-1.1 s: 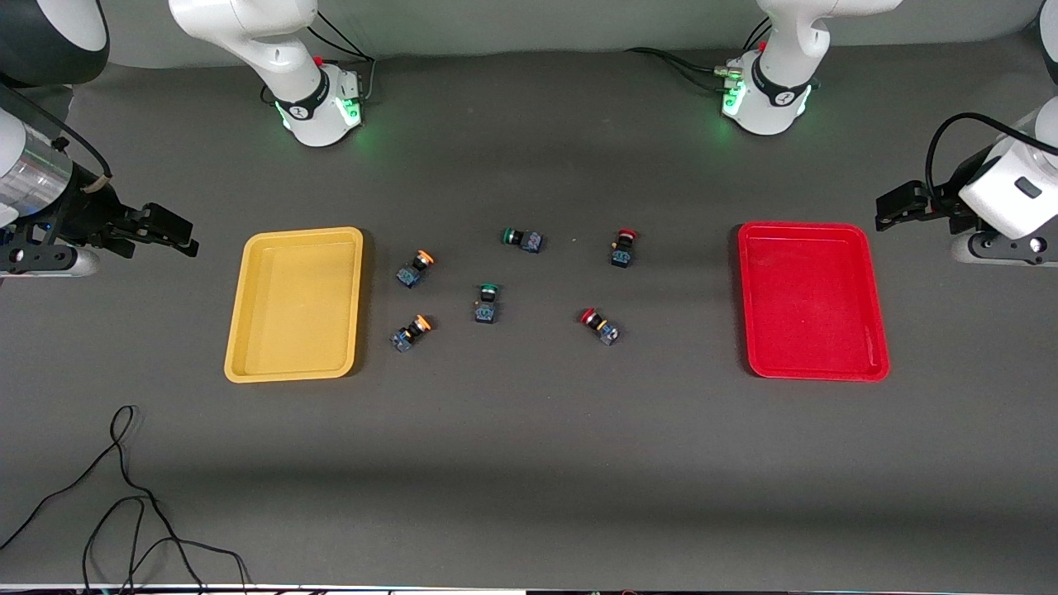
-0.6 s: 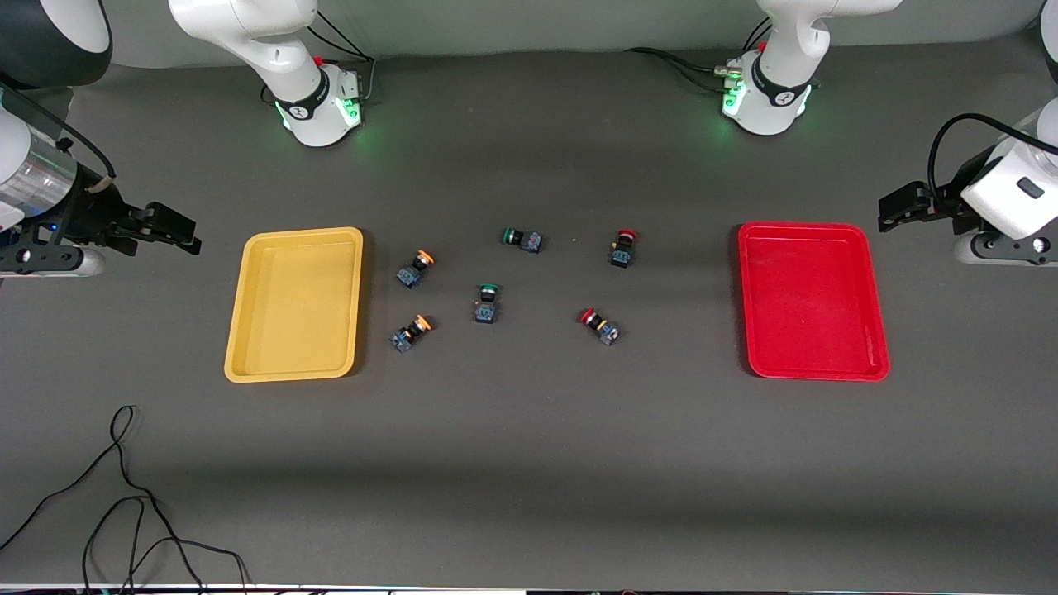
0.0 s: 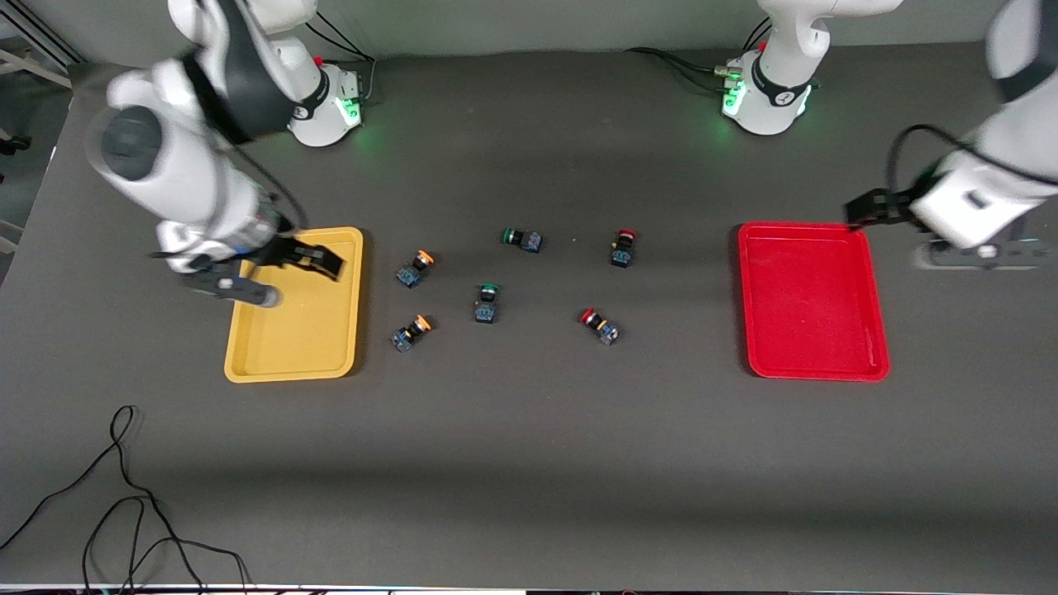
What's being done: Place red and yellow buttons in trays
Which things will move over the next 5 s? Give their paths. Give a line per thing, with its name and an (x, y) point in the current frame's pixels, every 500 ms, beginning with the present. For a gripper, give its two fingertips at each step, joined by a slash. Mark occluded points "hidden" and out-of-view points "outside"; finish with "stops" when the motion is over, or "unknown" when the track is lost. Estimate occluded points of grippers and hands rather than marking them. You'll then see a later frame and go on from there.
yellow-capped button: (415, 268) (415, 268) (415, 268) (413, 267) (394, 268) (330, 277) (291, 283) (296, 284) hidden hidden hidden
red-capped button: (623, 248) (623, 248) (623, 248) (623, 248) hidden hidden hidden (751, 294) (781, 299) (795, 301) (795, 301)
robot's left gripper: (855, 227)/(921, 226) (696, 218)/(756, 215) (618, 218)/(671, 221) (604, 244)/(648, 245) (599, 253)/(639, 255) (610, 258)/(628, 258) (645, 287)/(664, 285) (766, 308)/(786, 306) (791, 308)/(810, 308) (793, 306)/(838, 305) (697, 321)/(744, 305)
robot's right gripper: (281, 264)/(331, 275) (351, 272)/(391, 288) (392, 271)/(427, 290) (399, 272)/(424, 286) (379, 273)/(395, 281) (282, 282)/(299, 289) (279, 286)/(304, 296) (278, 300)/(316, 318) (366, 321)/(402, 344) (386, 331)/(414, 351) (393, 339)/(405, 348)

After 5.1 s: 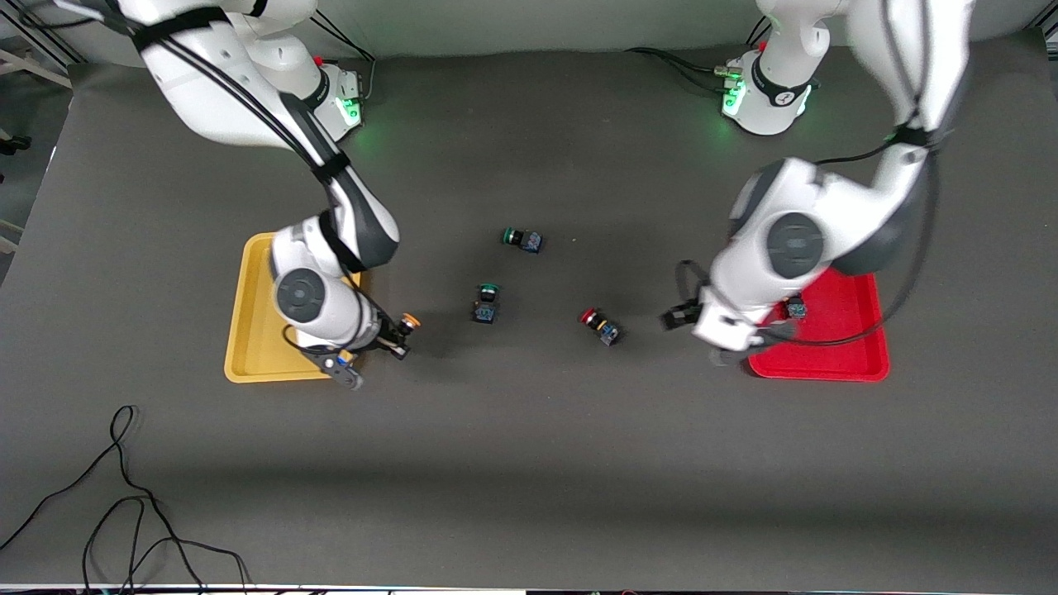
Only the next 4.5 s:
yellow-capped button: (400, 331) (323, 330) (312, 339) stops
red-capped button: (600, 326) (600, 326) (600, 326) hidden (732, 292) (836, 291) stops
robot's left gripper: (675, 323)/(720, 305) (593, 347)/(630, 322) (594, 344)/(618, 327) (616, 342)/(629, 333) (738, 308)/(756, 305) (837, 301)/(854, 302) (834, 301)/(866, 304) (882, 281)/(939, 284) (919, 230)/(986, 231) (901, 207)/(973, 212)
robot's right gripper: (388, 338)/(400, 347) (271, 334)/(285, 341) (294, 338)/(310, 347) (239, 314)/(279, 335) (164, 259)/(213, 269) (135, 243)/(195, 246) (142, 279)/(201, 280) (143, 269)/(202, 269) (135, 262)/(195, 261) (132, 261)/(193, 261)

